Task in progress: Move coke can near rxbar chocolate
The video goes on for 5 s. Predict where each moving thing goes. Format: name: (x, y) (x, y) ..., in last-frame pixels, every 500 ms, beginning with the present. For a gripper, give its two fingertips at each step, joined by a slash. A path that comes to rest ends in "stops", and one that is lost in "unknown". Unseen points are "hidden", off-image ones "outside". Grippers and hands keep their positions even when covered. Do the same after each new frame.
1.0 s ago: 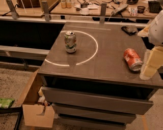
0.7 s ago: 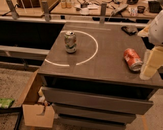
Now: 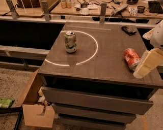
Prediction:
red coke can: (133, 60) (133, 60) (133, 60) (133, 60) (133, 60) (133, 60) (133, 60) (133, 59) (133, 59) (128, 53) (126, 41)
robot gripper: (137, 76)/(138, 69) (128, 78)/(132, 70) (125, 77)/(132, 69) (122, 74)/(133, 66) (118, 73)/(135, 62) (117, 69)/(138, 59) (119, 66)/(139, 58) (123, 63)/(139, 58) (125, 62)/(139, 58) (120, 55)/(134, 52) (118, 44)/(132, 40)

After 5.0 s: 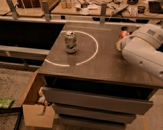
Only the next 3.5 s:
red coke can: (126, 41) (126, 36) (126, 34) (127, 34) (127, 35) hidden hidden (127, 36)
robot gripper: (118, 44)/(132, 40) (119, 39)/(132, 35) (119, 37)/(132, 33) (120, 38)/(132, 33) (120, 38)/(133, 33) (114, 40)/(135, 32) (115, 39)/(137, 30) (117, 37)/(138, 29)

